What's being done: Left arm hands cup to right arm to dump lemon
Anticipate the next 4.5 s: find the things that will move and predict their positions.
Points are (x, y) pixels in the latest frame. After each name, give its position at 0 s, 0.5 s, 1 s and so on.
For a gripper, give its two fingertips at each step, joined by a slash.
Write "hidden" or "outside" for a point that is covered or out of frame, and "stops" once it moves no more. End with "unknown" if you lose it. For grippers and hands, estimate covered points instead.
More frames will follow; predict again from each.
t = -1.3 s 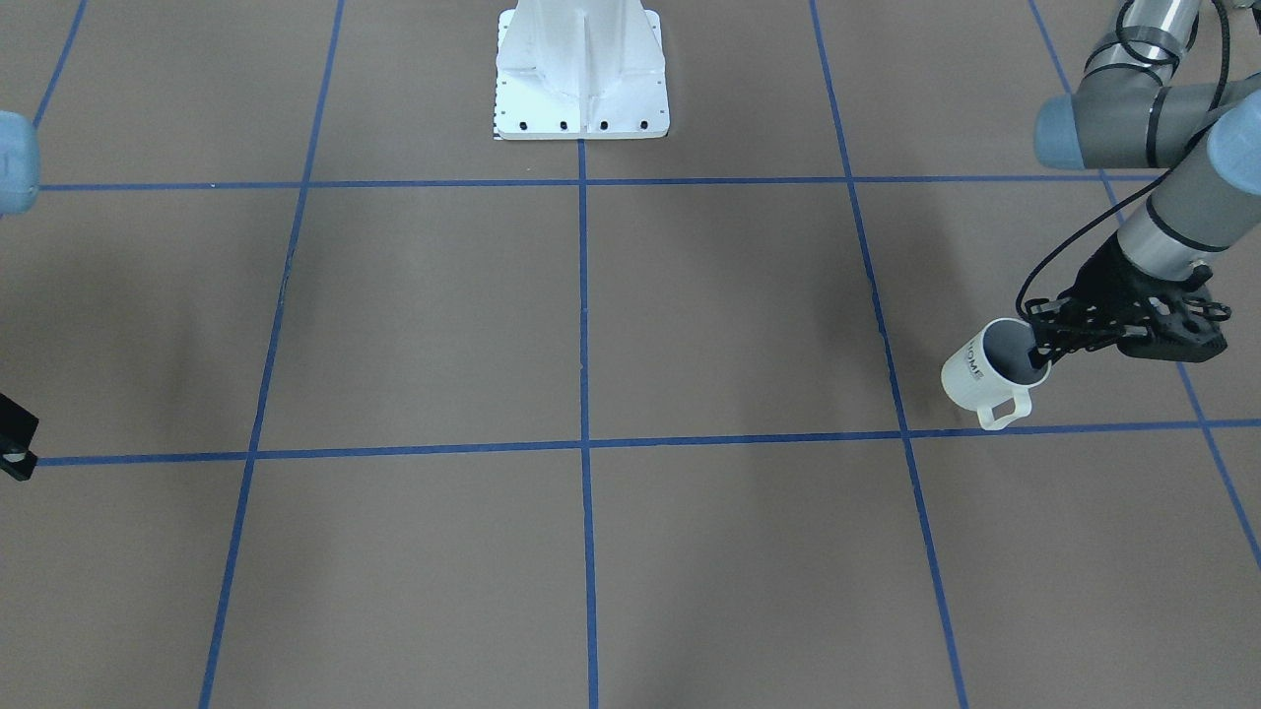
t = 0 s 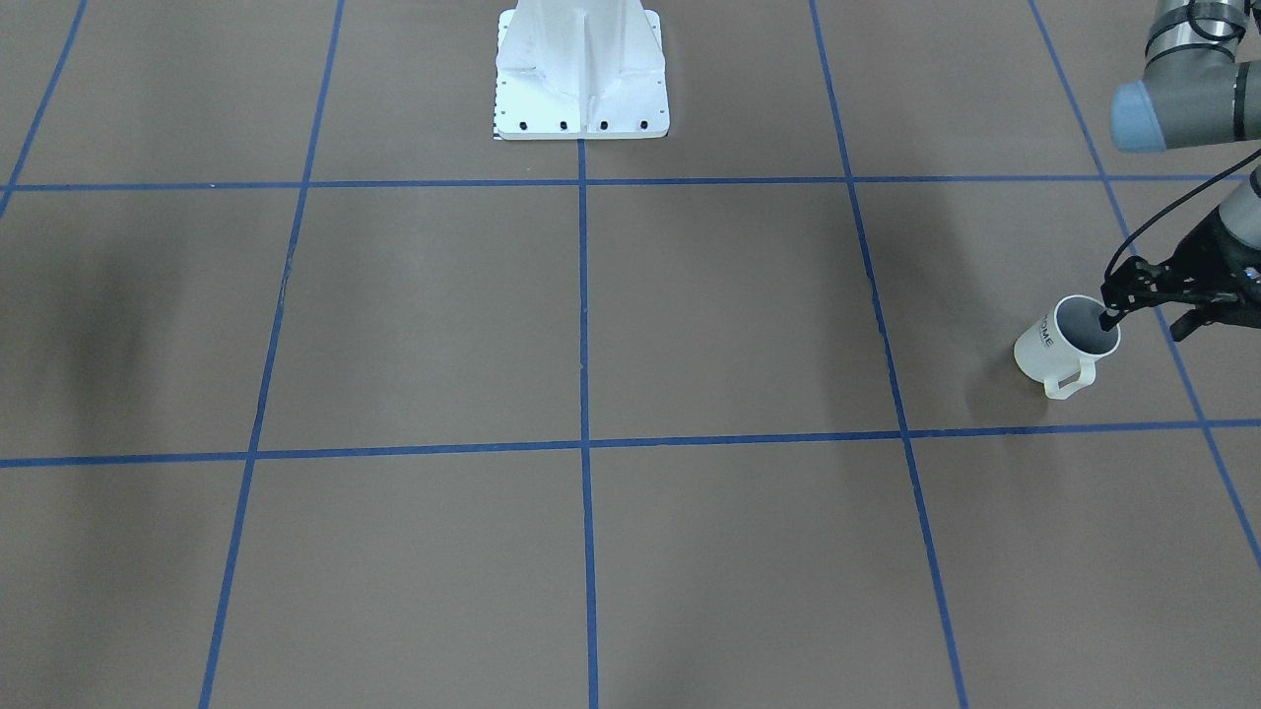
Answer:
robot's left gripper: (1169, 336)/(1105, 325) outside/(1240, 301) outside outside outside outside outside outside stops

